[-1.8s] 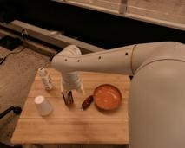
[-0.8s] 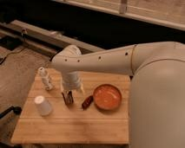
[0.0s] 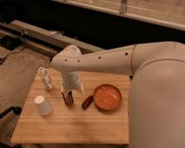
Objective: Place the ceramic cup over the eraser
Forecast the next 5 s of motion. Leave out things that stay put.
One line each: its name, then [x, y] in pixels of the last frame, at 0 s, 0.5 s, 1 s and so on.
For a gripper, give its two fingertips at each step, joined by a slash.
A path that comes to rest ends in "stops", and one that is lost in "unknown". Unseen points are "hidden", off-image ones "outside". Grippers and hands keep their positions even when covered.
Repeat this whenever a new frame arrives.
robot's right gripper: [66, 97]/[84, 95] [65, 96]/[83, 94] [47, 95]/[66, 91] [24, 106]/[45, 98] [23, 109]/[43, 100] [25, 107]/[44, 99] [31, 101]/[49, 94] [30, 104]/[48, 97] [30, 108]/[46, 101] [37, 107]/[42, 105] [40, 102]/[42, 102]

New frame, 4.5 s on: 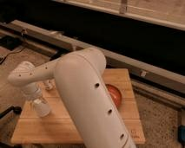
white ceramic cup: [42, 108] [42, 103] [43, 97] [48, 89] [55, 84] [63, 84] [67, 88] [66, 94] [64, 98] [63, 99] [65, 101]
robot's right gripper: [37, 107]/[42, 105] [40, 102]/[42, 102] [40, 94]/[41, 93] [46, 84]/[48, 83] [53, 78]/[55, 78] [61, 78]/[63, 77] [65, 83]/[67, 82] [64, 88]/[66, 88] [62, 92]/[64, 92] [60, 94]/[66, 93] [55, 98]/[72, 94]

